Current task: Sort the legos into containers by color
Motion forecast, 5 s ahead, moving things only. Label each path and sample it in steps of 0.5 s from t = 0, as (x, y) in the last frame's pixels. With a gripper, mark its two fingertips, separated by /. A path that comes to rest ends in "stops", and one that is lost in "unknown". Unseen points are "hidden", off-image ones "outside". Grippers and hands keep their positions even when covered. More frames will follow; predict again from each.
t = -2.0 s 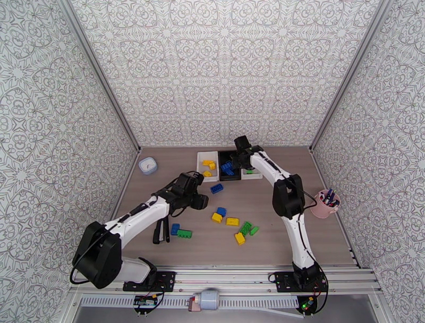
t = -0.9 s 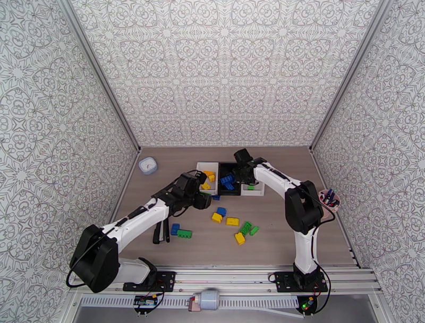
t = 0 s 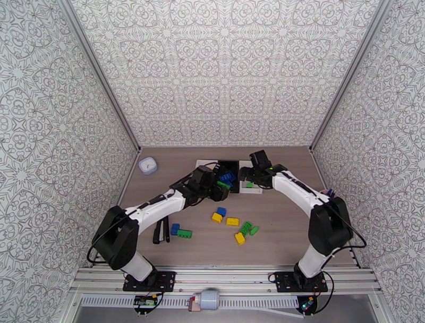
green lego brick: (224, 185) (234, 180) (244, 176) (247, 174) stops
narrow green lego brick: (254, 231) (254, 231) (254, 231) (254, 231) (254, 231) (254, 232) (256, 219) (260, 198) (256, 182) (249, 176) (247, 177)
left gripper: (226, 191)/(224, 181) (237, 186)/(234, 176) (249, 181)/(245, 170) (248, 187)/(244, 172) (239, 198)/(235, 180) (230, 210)/(226, 187) (227, 212)/(222, 187) (228, 208)/(220, 182) (225, 205)/(216, 179) (222, 205)/(212, 179) (220, 209)/(211, 183)
right gripper: (241, 176)/(247, 170) (249, 186)/(255, 180) (257, 196)/(264, 190) (260, 207)/(264, 200) (259, 218)/(260, 211) (257, 229)/(255, 223) (259, 221)/(255, 215) (262, 199)/(257, 193) (257, 182)/(252, 175) (249, 186)/(249, 177) (246, 210)/(251, 201)

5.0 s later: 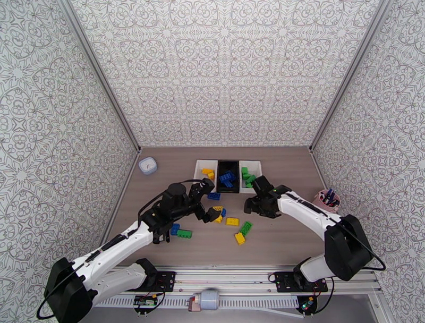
wide green lego brick: (246, 229) (246, 229) (247, 231) (248, 233) (250, 233) (250, 227) (250, 195) (249, 176) (247, 177) stops
left gripper: (220, 209)/(211, 183) (221, 212)/(212, 185) (221, 213)/(212, 186) (220, 215)/(211, 189) (220, 215)/(211, 189) (220, 215)/(211, 189) (222, 213)/(213, 187) (223, 211)/(214, 186) (222, 210)/(212, 185) (221, 213)/(212, 192) (221, 219)/(215, 205)
right gripper: (246, 210)/(251, 201) (244, 222)/(254, 221) (244, 223)/(255, 222) (239, 229)/(252, 224) (244, 235)/(254, 229) (246, 229)/(253, 225) (246, 198)/(253, 193) (244, 177)/(252, 171) (243, 179)/(252, 172) (247, 194)/(253, 184) (248, 200)/(255, 190)

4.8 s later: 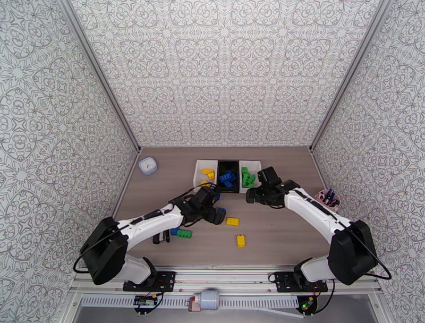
long yellow lego brick: (232, 221) (232, 221) (232, 221) (232, 221) (232, 221) (232, 221) (232, 221) (232, 221) (232, 221) (232, 221) (226, 208)
left gripper: (222, 219)/(215, 203) (221, 221)/(216, 208) (220, 220)/(216, 211) (217, 208)/(214, 199) (210, 188)/(207, 179) (208, 185)/(200, 174) (206, 182)/(194, 169) (203, 183)/(189, 168) (201, 189)/(187, 174) (200, 189)/(186, 175) (199, 191)/(182, 174)
right gripper: (248, 200)/(255, 190) (248, 201)/(255, 191) (248, 202)/(255, 192) (244, 203)/(252, 192) (237, 207)/(244, 193) (234, 211)/(236, 192) (231, 215)/(228, 191) (230, 221)/(220, 196) (229, 229)/(212, 211) (231, 227)/(221, 215) (227, 213)/(222, 203)

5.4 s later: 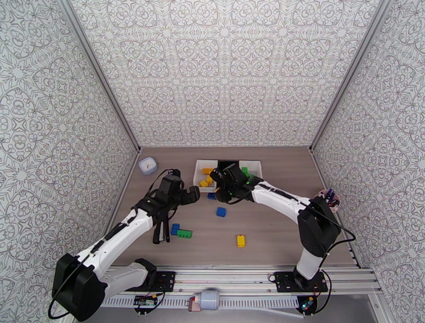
long yellow lego brick: (218, 189) hidden (207, 179) (207, 179) (207, 179) (207, 179) (207, 179) (207, 179) (207, 179) (207, 179) hidden
square blue lego brick: (221, 212) (221, 212) (221, 212) hidden hidden hidden hidden hidden hidden (232, 169) (232, 169)
left gripper: (198, 193)/(177, 173) (195, 196)/(175, 175) (195, 198)/(174, 177) (195, 206)/(179, 182) (195, 209)/(181, 184) (195, 209)/(181, 185) (199, 210)/(185, 185) (207, 210)/(195, 185) (210, 209)/(197, 185) (214, 201)/(201, 177) (221, 197)/(212, 186)
right gripper: (220, 196)/(216, 185) (207, 175)/(206, 165) (206, 181)/(210, 158) (216, 204)/(208, 181) (220, 217)/(207, 196) (220, 217)/(212, 203) (224, 207)/(222, 197) (232, 182)/(230, 172) (226, 172)/(228, 161) (230, 179)/(236, 156) (238, 192)/(245, 166)

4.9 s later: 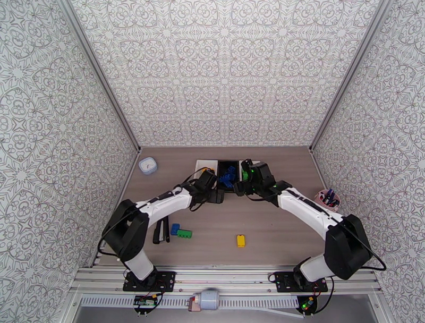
left gripper: (221, 197)/(212, 184) (222, 197)/(211, 192) (218, 197)/(212, 191) (217, 195)/(212, 189) (226, 179)/(221, 172) (232, 171)/(224, 162) (226, 179)/(214, 156) (213, 210)/(203, 185) (207, 230)/(199, 202) (206, 236)/(199, 206) (205, 235)/(199, 207)
right gripper: (238, 192)/(245, 165) (238, 193)/(246, 166) (239, 193)/(246, 166) (238, 193)/(247, 166) (240, 193)/(250, 165) (242, 192)/(252, 164) (242, 199)/(256, 172) (234, 225)/(247, 209) (231, 241)/(246, 234) (235, 244)/(246, 241) (230, 228)/(239, 226)

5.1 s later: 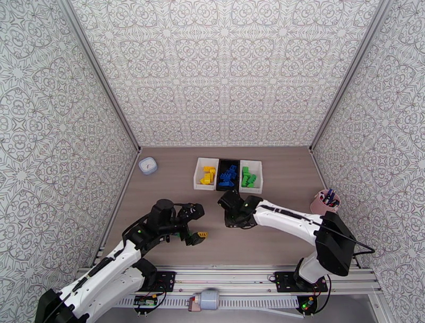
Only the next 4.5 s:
long green lego brick: (185, 234) (185, 234) (185, 234) (185, 234) (185, 234) (185, 234) (185, 234) (188, 229) (210, 193) hidden
left gripper: (205, 235)/(199, 207) (203, 226)/(195, 200) (202, 223)/(193, 198) (192, 220)/(178, 198) (181, 217)/(163, 199) (179, 238)/(178, 220) (182, 241)/(185, 230) (186, 234)/(189, 224) (208, 197)/(211, 187) (231, 177)/(232, 169)
right gripper: (228, 225)/(237, 222) (211, 183)/(218, 180) (203, 170)/(211, 166) (212, 182)/(217, 167) (220, 193)/(224, 169) (226, 195)/(231, 168) (230, 193)/(235, 165) (233, 191)/(240, 163) (247, 192)/(260, 165) (256, 197)/(274, 170)

